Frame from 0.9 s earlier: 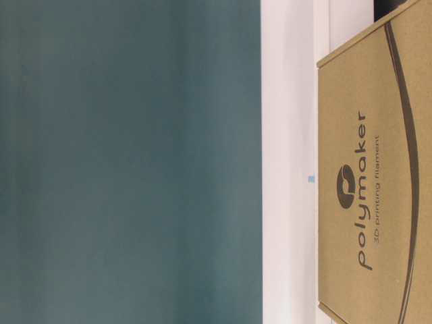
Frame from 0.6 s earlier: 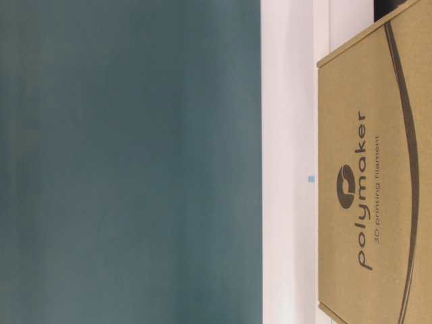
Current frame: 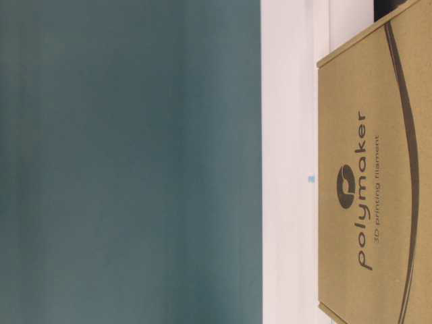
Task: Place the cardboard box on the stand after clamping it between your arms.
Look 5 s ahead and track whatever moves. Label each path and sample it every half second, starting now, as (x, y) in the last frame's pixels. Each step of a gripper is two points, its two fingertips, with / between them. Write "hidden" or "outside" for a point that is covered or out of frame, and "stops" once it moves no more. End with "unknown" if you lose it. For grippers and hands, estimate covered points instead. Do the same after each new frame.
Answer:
brown cardboard box: (419, 188) (419, 188) (419, 188) (419, 181) (420, 177) (389, 182) (300, 178) (264, 176) (253, 179) (255, 185) (257, 191)
left gripper: outside outside outside outside (371, 319)/(412, 323) (371, 321)/(412, 323) (226, 317)/(257, 323) (220, 314)/(251, 323) (217, 309)/(248, 323) (221, 301)/(252, 320) (224, 294)/(256, 318)
right gripper: outside outside outside outside (371, 37)/(411, 10) (337, 41)/(376, 15) (234, 34)/(268, 7) (211, 38)/(243, 11) (217, 50)/(248, 24) (227, 66)/(261, 42) (238, 82)/(274, 60)

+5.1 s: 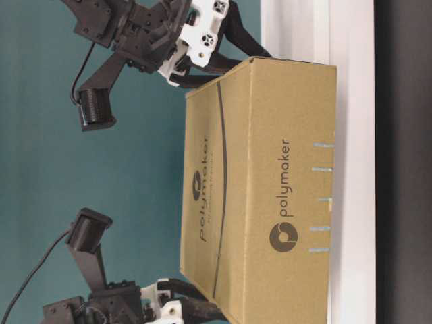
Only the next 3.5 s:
brown cardboard box: (257, 192) (254, 182) (251, 179) (256, 182) (260, 181) (265, 180) stops
left gripper: (225, 292)/(257, 317) (225, 279)/(253, 304) (228, 279)/(252, 298) (231, 288)/(252, 302) (224, 296)/(238, 306) (217, 304)/(224, 309) outside outside
right gripper: (240, 84)/(277, 63) (238, 81)/(272, 62) (236, 82)/(265, 64) (230, 82)/(254, 67) (227, 76)/(243, 66) (225, 69)/(231, 65) (219, 51)/(224, 47) (175, 28)/(187, 11)

